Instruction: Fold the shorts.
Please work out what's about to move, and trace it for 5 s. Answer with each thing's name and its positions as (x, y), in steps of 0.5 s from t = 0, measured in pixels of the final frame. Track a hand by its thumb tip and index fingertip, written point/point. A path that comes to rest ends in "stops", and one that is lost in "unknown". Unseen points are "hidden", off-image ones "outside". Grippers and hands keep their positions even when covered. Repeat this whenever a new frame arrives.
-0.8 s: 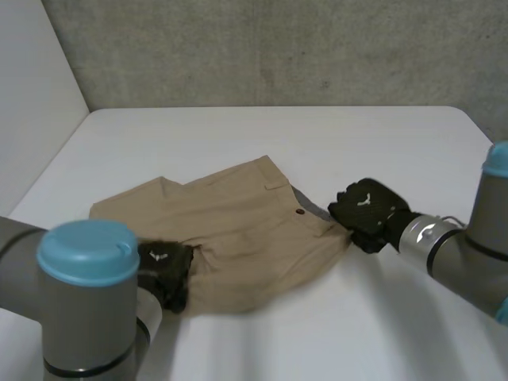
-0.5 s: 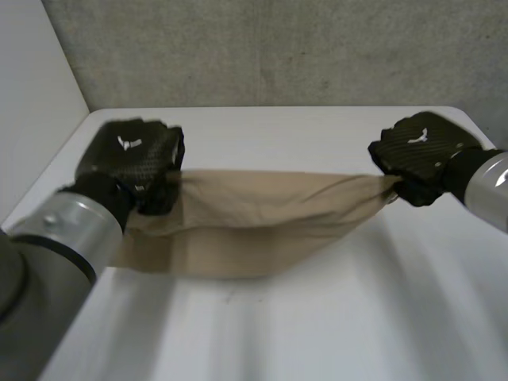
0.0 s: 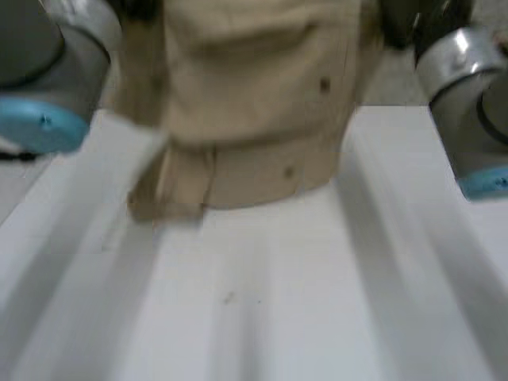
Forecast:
tan shorts: (242, 102) (253, 158) (265, 213) (266, 213) (268, 209) (268, 205) (268, 217) (268, 239) (268, 239) (268, 238) (274, 255)
left black-gloved robot hand: (146, 16)/(157, 5) (166, 137)/(182, 102) (185, 259)/(207, 202) (186, 292)/(204, 250) (183, 270)/(197, 237) (163, 242)/(175, 221) (149, 234)/(160, 221) (172, 287)/(187, 256) (204, 341)/(221, 297) (207, 338)/(223, 302) (186, 327)/(200, 302)
right black-gloved robot hand: (389, 38)/(381, 14) (377, 139)/(367, 116) (366, 237)/(354, 215) (364, 239)/(353, 216) (362, 240)/(351, 218) (380, 238)/(369, 217) (398, 238)/(385, 217) (401, 240)/(386, 217) (394, 244)/(381, 220) (391, 246)/(379, 223) (408, 272)/(389, 251)

